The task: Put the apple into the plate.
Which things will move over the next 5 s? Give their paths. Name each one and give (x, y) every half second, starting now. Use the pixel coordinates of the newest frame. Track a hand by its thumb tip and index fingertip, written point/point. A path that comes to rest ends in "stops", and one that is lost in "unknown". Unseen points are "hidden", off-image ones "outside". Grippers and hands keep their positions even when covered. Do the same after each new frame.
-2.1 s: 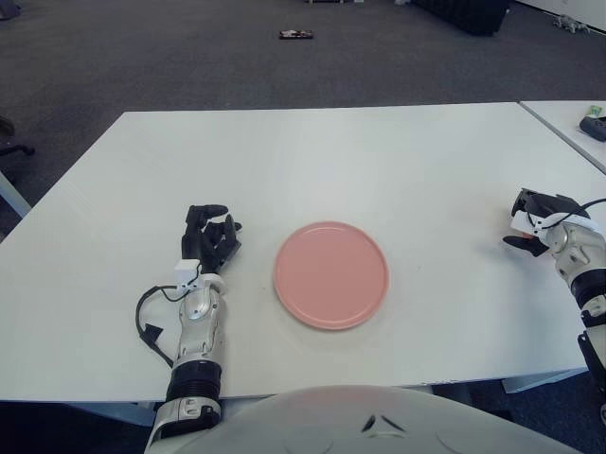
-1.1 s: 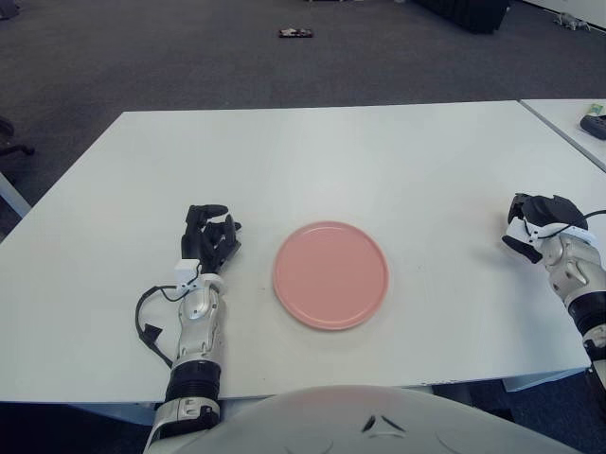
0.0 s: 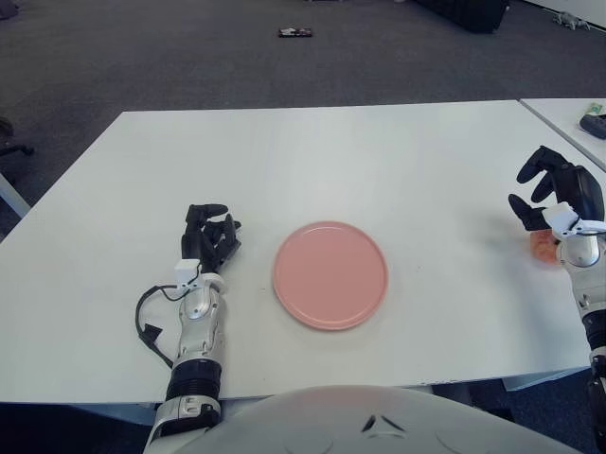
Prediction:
red apple: (555, 244) (560, 249) (560, 251) (556, 250) (553, 248) (550, 246) (549, 245) (548, 236) (546, 230) (543, 227) (539, 224)
right robot hand: (510, 196)/(519, 181) (506, 179)/(514, 163) (504, 187)/(508, 167) (522, 220)/(527, 175) (542, 255)/(558, 176) (544, 278)/(564, 193) (535, 285)/(549, 210) (527, 267)/(540, 196) (519, 254)/(535, 192) (514, 247)/(528, 195) (510, 244)/(521, 202)

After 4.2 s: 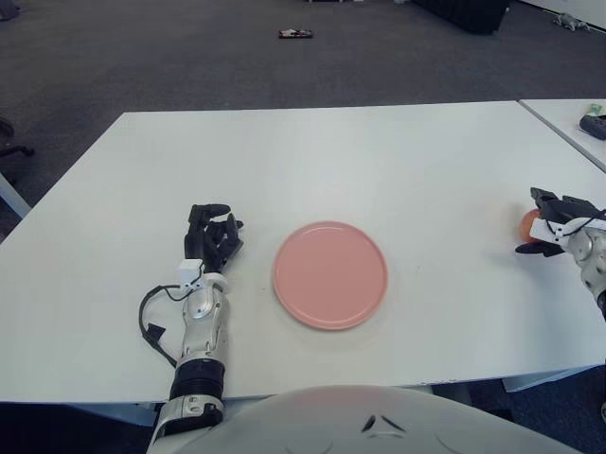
red apple: (545, 228) (542, 226) (538, 224) (534, 221) (533, 219) (533, 213) (530, 205) (519, 191) (486, 176) (434, 172) (385, 197)
right robot hand: (516, 250)/(532, 191) (512, 246)/(525, 198) (508, 242)/(518, 204) (505, 238)/(511, 211) (504, 239)/(508, 212) (502, 230)/(507, 200) (500, 221)/(505, 187) (491, 208)/(496, 171) (462, 198)/(463, 157) (416, 200)/(408, 156) (378, 225)/(359, 187)

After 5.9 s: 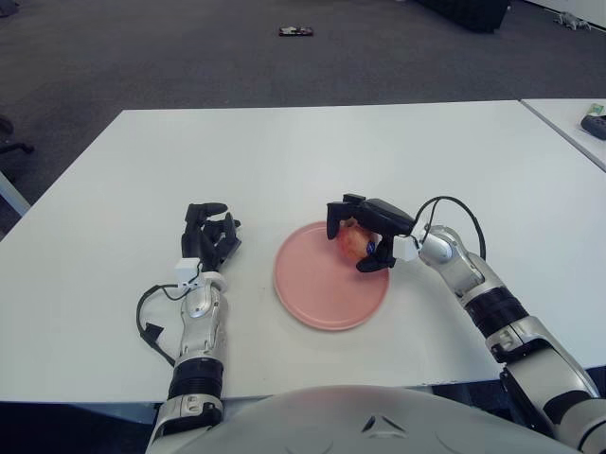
red apple: (357, 240) (356, 243) (355, 242) (355, 242) (347, 246) (327, 248) (301, 248) stops
right robot hand: (358, 267)/(330, 237) (359, 271)/(329, 244) (357, 274)/(322, 232) (354, 277)/(313, 218) (353, 277)/(309, 210) (347, 260)/(312, 185) (339, 233)/(320, 148) (346, 204)/(351, 122) (385, 177)/(390, 120) (420, 175)/(417, 144) (427, 187)/(416, 174)

